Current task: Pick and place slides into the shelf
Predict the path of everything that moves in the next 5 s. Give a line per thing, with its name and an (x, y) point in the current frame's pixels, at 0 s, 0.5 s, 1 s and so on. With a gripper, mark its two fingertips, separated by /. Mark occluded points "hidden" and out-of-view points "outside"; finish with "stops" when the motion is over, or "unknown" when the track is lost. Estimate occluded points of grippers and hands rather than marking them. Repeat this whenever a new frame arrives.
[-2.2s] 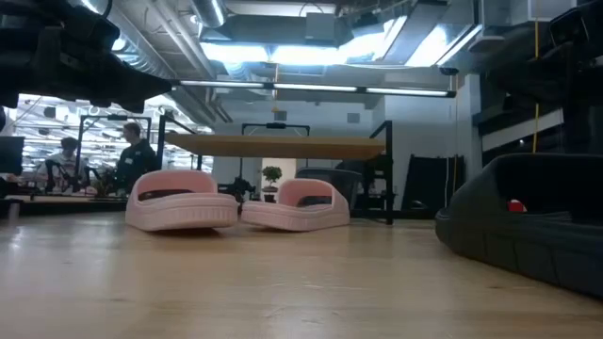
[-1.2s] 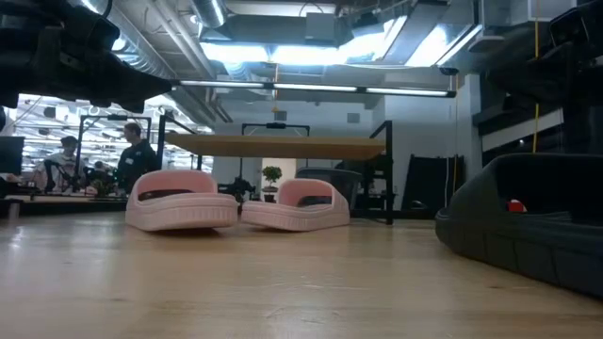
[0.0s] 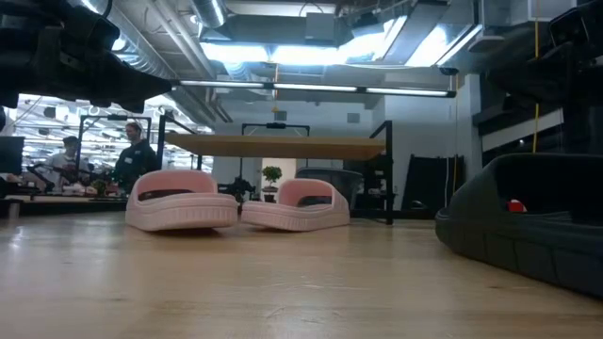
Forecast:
robot's left gripper: (170, 88)/(170, 88) (170, 88)/(170, 88) (170, 88)/(170, 88) (170, 88)/(170, 88) (170, 88)/(170, 88) (170, 87)/(170, 87) (166, 84)/(166, 84) (172, 104)/(172, 104) (175, 86)/(175, 86) (169, 82)/(169, 82) (169, 82)/(169, 82)
robot's right gripper: (489, 72)/(488, 73) (489, 72)/(488, 73) (489, 72)/(488, 73) (489, 72)/(488, 73) (489, 72)/(488, 73) (489, 72)/(488, 73) (501, 69)/(500, 69) (498, 70)/(498, 70) (483, 100)/(483, 100) (475, 88)/(475, 89) (471, 67)/(471, 67)

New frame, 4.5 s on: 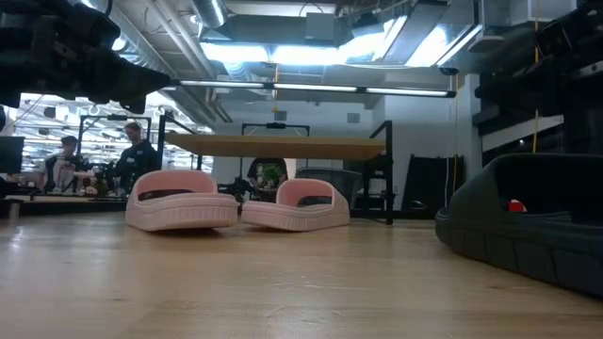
robot's left gripper: (169, 82)/(169, 82) (169, 82)/(169, 82) (171, 84)/(171, 84) (169, 82)/(169, 82) (165, 78)/(165, 78) (157, 61)/(157, 61) (166, 63)/(166, 63) (184, 70)/(184, 70) (194, 90)/(194, 90) (186, 102)/(186, 102) (185, 105)/(184, 104)
robot's right gripper: (475, 88)/(475, 89) (471, 67)/(471, 67) (473, 73)/(473, 73) (466, 52)/(466, 53) (466, 40)/(466, 40) (450, 35)/(449, 35) (424, 70)/(424, 70) (425, 87)/(425, 87) (429, 98)/(429, 98) (432, 87)/(432, 87) (435, 84)/(434, 84)

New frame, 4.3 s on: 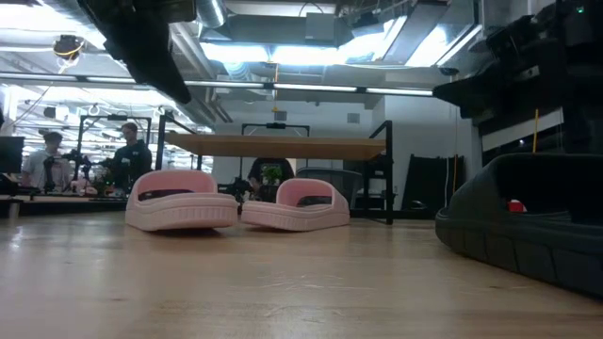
pink slide sandal: (181, 202) (181, 202) (181, 202) (181, 202) (181, 202) (181, 202) (178, 201) (173, 200) (172, 200) (163, 170) (193, 85)
robot's left gripper: (187, 102)/(187, 102) (187, 102)/(187, 102) (186, 108)/(183, 106) (186, 109)/(181, 106) (180, 152)/(177, 154) (176, 174)/(175, 180) (175, 177)/(175, 183) (175, 178)/(175, 183) (174, 181)/(174, 181) (185, 161)/(185, 161) (217, 86)/(217, 86)
robot's right gripper: (432, 88)/(432, 88) (435, 84)/(434, 85) (435, 84)/(434, 84) (435, 84)/(434, 85) (435, 88)/(435, 88) (435, 91)/(435, 91) (435, 92)/(435, 92) (436, 94)/(435, 94) (436, 98)/(436, 98) stops

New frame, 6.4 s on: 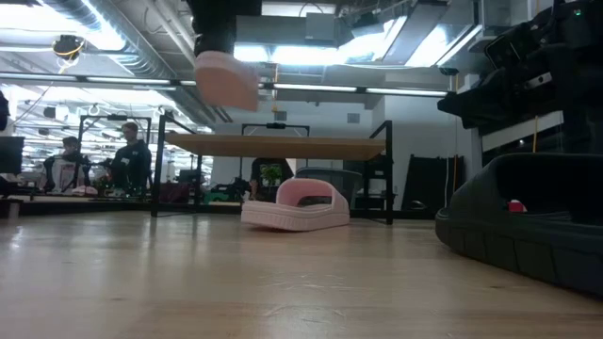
pink slide sandal: (227, 83) (224, 93) (223, 99) (223, 103) (224, 89) (221, 91) (215, 106) (212, 107) (209, 114) stops
robot's left gripper: (233, 68)/(233, 68) (226, 82)/(226, 82) (231, 86)/(231, 86) (230, 95)/(230, 95) (232, 78)/(232, 79) (226, 89)/(226, 89) (223, 94)/(223, 94) (220, 94)/(220, 94) (218, 103)/(218, 103) (216, 104)/(216, 104) (212, 107)/(212, 107)

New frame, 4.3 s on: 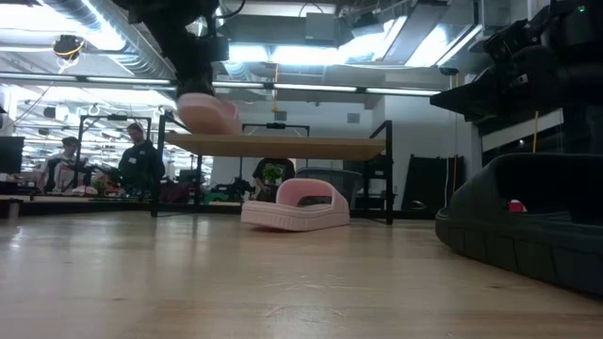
pink slide sandal: (209, 116) (208, 117) (204, 118) (204, 117) (203, 118) (202, 118) (201, 118) (201, 118) (199, 119) stops
robot's left gripper: (216, 104)/(216, 104) (214, 105)/(214, 105) (213, 107)/(213, 107) (213, 107)/(213, 108) (210, 110)/(210, 110) (210, 110)/(210, 110) (209, 110)/(209, 110) (209, 110)/(208, 111) (206, 112)/(206, 112) stops

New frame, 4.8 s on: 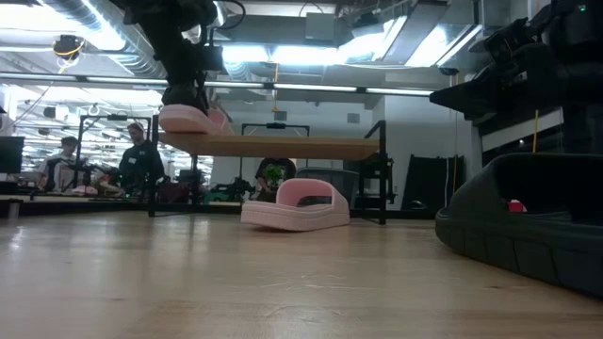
robot's left gripper: (207, 109)/(205, 116) (209, 107)/(206, 115) (212, 101)/(208, 110) (212, 72)/(211, 79) (216, 47)/(215, 47) (230, 75)/(230, 75) (229, 88)/(229, 88) (222, 96)/(222, 96) (221, 96)/(221, 96) (254, 96)/(254, 96) (298, 125)/(298, 125)
robot's right gripper: (429, 95)/(429, 95) (429, 95)/(429, 95) (429, 95)/(429, 95) (429, 95)/(429, 95) (429, 77)/(429, 78) (438, 56)/(438, 56) (428, 51)/(428, 51) (402, 39)/(402, 39) (395, 54)/(395, 55) (394, 61)/(394, 61) (394, 62)/(394, 63)

